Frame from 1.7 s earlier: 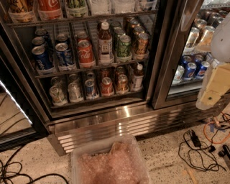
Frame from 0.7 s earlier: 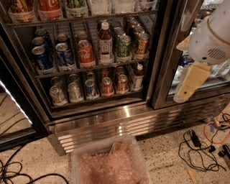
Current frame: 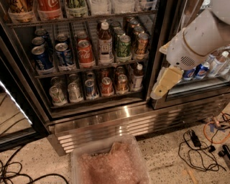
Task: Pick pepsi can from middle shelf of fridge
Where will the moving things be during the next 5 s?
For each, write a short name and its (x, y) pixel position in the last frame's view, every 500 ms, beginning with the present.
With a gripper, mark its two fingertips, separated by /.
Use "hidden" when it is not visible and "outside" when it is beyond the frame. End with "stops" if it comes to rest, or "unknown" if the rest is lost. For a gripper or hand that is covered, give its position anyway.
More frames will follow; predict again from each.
robot gripper: (154, 97)/(160, 50) (147, 98)/(153, 51) (136, 96)/(144, 52) (123, 93)/(133, 52) (110, 88)/(123, 50) (100, 91)/(111, 51) (95, 93)/(105, 54) (89, 97)/(101, 58) (79, 102)/(95, 63) (69, 107)/(88, 69) (66, 107)/(87, 69)

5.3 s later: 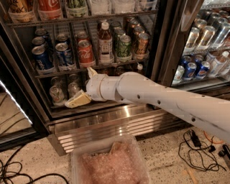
robot gripper: (66, 105)/(88, 68) (64, 104)/(87, 67) (60, 101)/(86, 67) (53, 94)/(84, 64) (47, 88)/(79, 60) (46, 87)/(78, 59) (44, 84)/(77, 58) (43, 81)/(76, 56) (44, 76)/(74, 53) (46, 70)/(72, 52) (51, 65)/(70, 52)

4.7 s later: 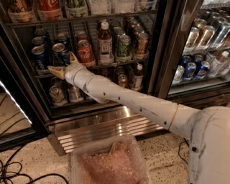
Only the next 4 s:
blue pepsi can: (63, 56) (62, 56) (62, 55) (62, 54) (61, 52) (58, 55) (55, 58) (59, 61) (63, 63)
blue pepsi can: (65, 46) (65, 46) (65, 46) (65, 46) (65, 46) (65, 50) (66, 55) stops
robot gripper: (48, 67)/(70, 52) (52, 63)/(70, 52) (53, 61)/(69, 51) (53, 59)/(69, 49) (52, 58)/(68, 48) (49, 62)/(65, 50) (46, 66)/(62, 52) (50, 69)/(66, 55) (54, 72)/(70, 57)

